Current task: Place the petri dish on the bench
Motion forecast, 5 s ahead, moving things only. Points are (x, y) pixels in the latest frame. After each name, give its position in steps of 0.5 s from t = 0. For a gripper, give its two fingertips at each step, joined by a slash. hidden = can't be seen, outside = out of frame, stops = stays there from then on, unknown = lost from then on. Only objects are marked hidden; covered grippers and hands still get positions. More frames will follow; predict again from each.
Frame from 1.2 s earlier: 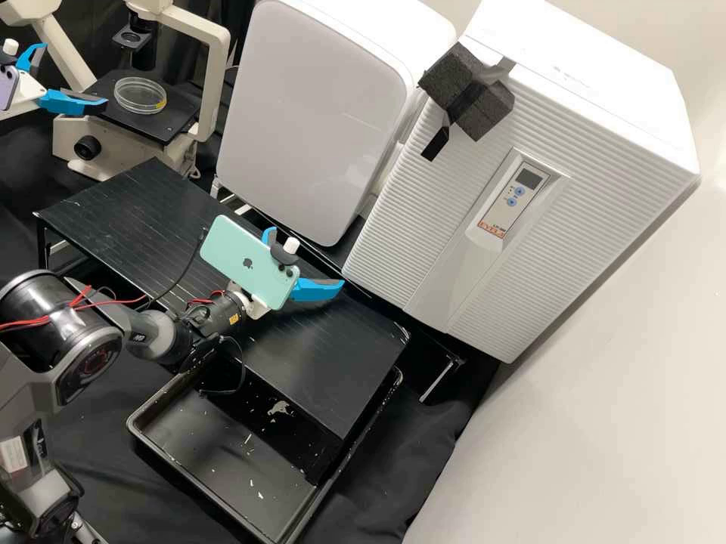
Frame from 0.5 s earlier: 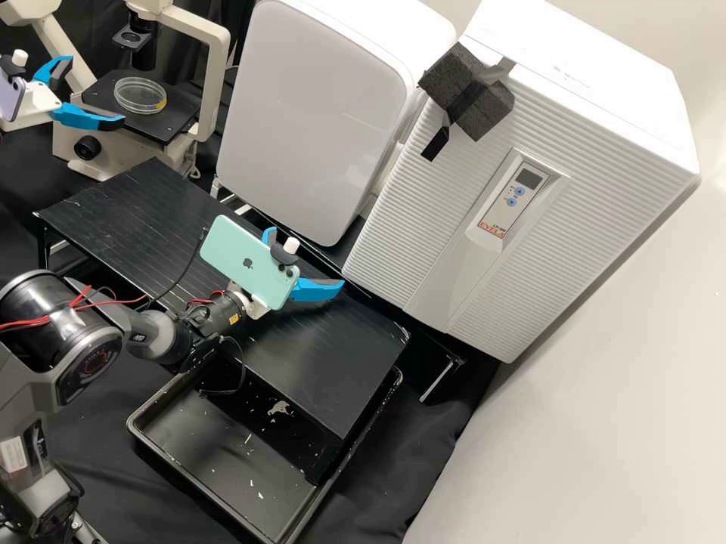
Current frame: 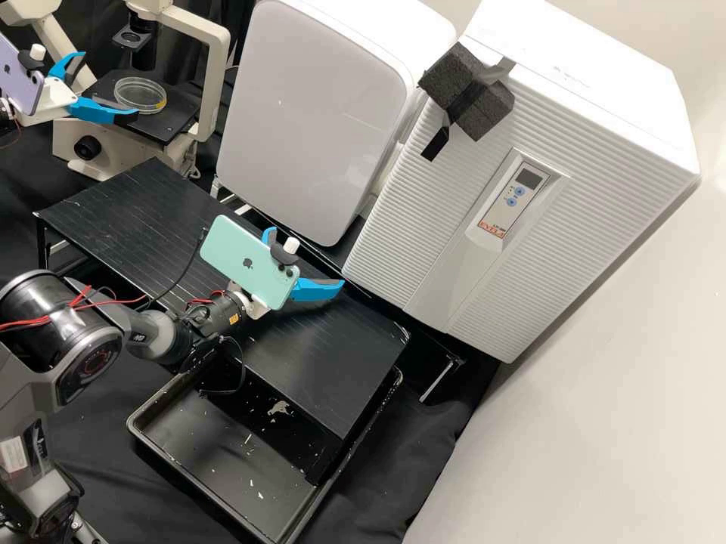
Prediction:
left gripper: (140, 111)/(86, 52) (149, 128)/(96, 71) (142, 112)/(87, 61) (141, 102)/(85, 56) (150, 107)/(93, 63) (158, 112)/(101, 69) (164, 112)/(108, 70) (169, 111)/(116, 70) (172, 109)/(123, 71) (171, 107)/(128, 73) (159, 117)/(121, 83)

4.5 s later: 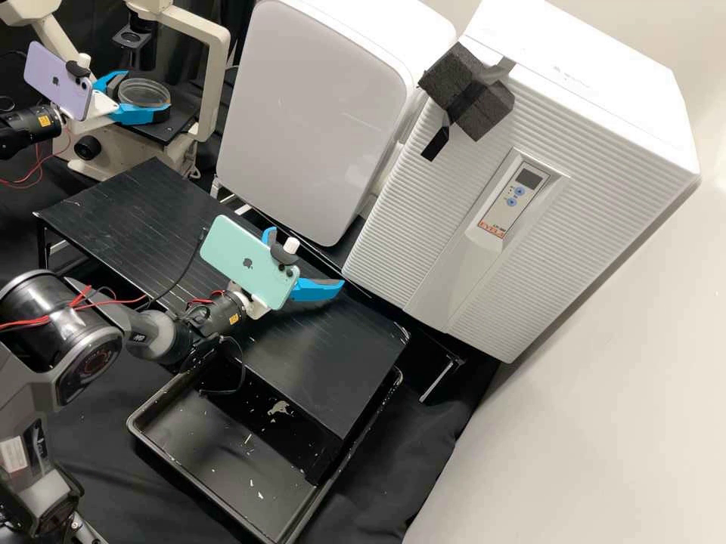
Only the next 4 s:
clear petri dish: (144, 96) (134, 107) (124, 117) (149, 183) (169, 227) (179, 239) (189, 250) (195, 257) (195, 257)
left gripper: (171, 107)/(128, 73) (159, 117)/(121, 83) (147, 127)/(115, 93) (157, 201)/(157, 154) (167, 249)/(187, 195) (178, 261)/(197, 205) (188, 273)/(207, 216) (181, 273)/(198, 211) (147, 255)/(159, 182)

